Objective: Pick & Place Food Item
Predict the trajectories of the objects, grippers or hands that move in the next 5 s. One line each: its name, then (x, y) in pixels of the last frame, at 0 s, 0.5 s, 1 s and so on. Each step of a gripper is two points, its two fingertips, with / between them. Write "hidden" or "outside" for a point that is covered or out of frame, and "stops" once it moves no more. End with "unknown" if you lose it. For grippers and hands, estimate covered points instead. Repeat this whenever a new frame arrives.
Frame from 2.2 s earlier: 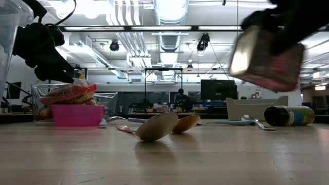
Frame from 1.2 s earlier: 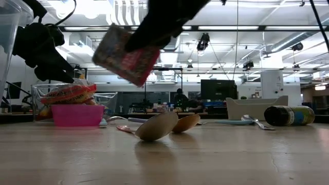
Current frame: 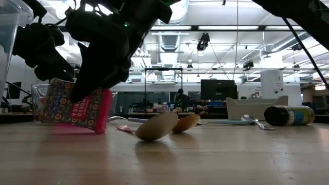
smoked paprika tin: (76, 106) (80, 112) stops
robot's left gripper: (73, 82)/(71, 71) (73, 82)/(71, 71) (73, 82)/(71, 71) (73, 82)/(71, 71) (73, 82)/(71, 71) (73, 82)/(71, 71) (73, 82)/(71, 71) (73, 82)/(71, 71) (73, 82)/(72, 71) (71, 83)/(81, 62) (71, 83)/(81, 63)
robot's right gripper: (76, 97)/(83, 99) (71, 96)/(86, 103) (68, 62)/(87, 81) (90, 2)/(101, 27) outside outside outside outside outside (187, 8)/(183, 29) (189, 34)/(182, 52)

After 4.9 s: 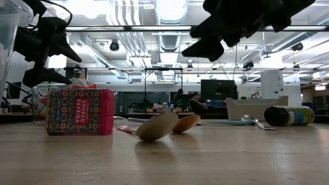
robot's left gripper: (71, 83)/(81, 62) (71, 83)/(81, 63) (75, 61)/(75, 35) (84, 40)/(82, 18) (87, 43)/(79, 23) (93, 37)/(80, 19) (95, 64)/(77, 48) (95, 87)/(74, 74) (89, 84)/(73, 70) (99, 86)/(85, 75) (102, 101)/(90, 94)

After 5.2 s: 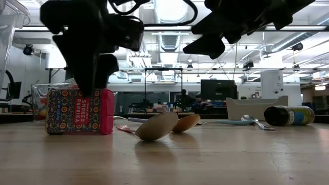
smoked paprika tin: (80, 112) (81, 110) (83, 105) (86, 63) (56, 14) hidden hidden hidden hidden hidden hidden
robot's left gripper: (100, 102)/(87, 95) (85, 114)/(76, 113) (86, 113)/(79, 112) (99, 73)/(95, 66) (59, 18)/(58, 4) outside outside outside outside outside outside

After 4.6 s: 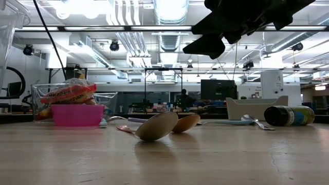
robot's right gripper: (191, 33)/(183, 51) (191, 33)/(183, 51) (191, 33)/(183, 51) (191, 33)/(183, 51) (191, 33)/(183, 51) (191, 33)/(183, 51) (191, 33)/(183, 51) (191, 33)/(183, 51) (191, 33)/(183, 51) (191, 33)/(183, 51) (191, 34)/(180, 43)

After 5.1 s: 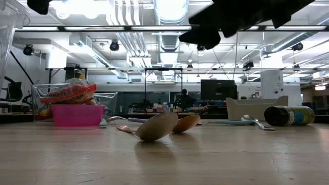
oregano jar with black lid: (289, 116) (289, 116) (289, 116) (289, 116) (289, 116) (294, 116) (301, 116) (303, 116) (303, 115) (301, 108) (257, 58)
robot's right gripper: (188, 24)/(179, 40) (186, 19)/(181, 45) (197, 19)/(194, 39) (288, 49)/(266, 54) (312, 97)/(286, 94) (306, 117)/(279, 110) (313, 128)/(287, 121) (307, 126)/(291, 122) (307, 126)/(292, 122) (301, 118)/(289, 115) (239, 44)/(239, 54)

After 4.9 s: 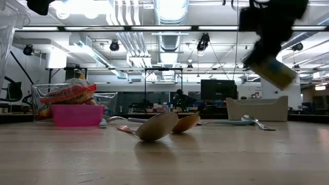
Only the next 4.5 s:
oregano jar with black lid: (270, 69) (203, 14) (134, 30) (74, 48) (51, 73) (52, 87) (53, 98) stops
robot's right gripper: (260, 67)/(257, 73) outside/(192, 12) (126, 15)/(129, 29) (58, 22)/(67, 35) (32, 55)/(47, 66) (33, 74)/(49, 82) (34, 80)/(50, 87) (32, 79)/(50, 87) (29, 77)/(53, 90) (35, 28)/(56, 51)

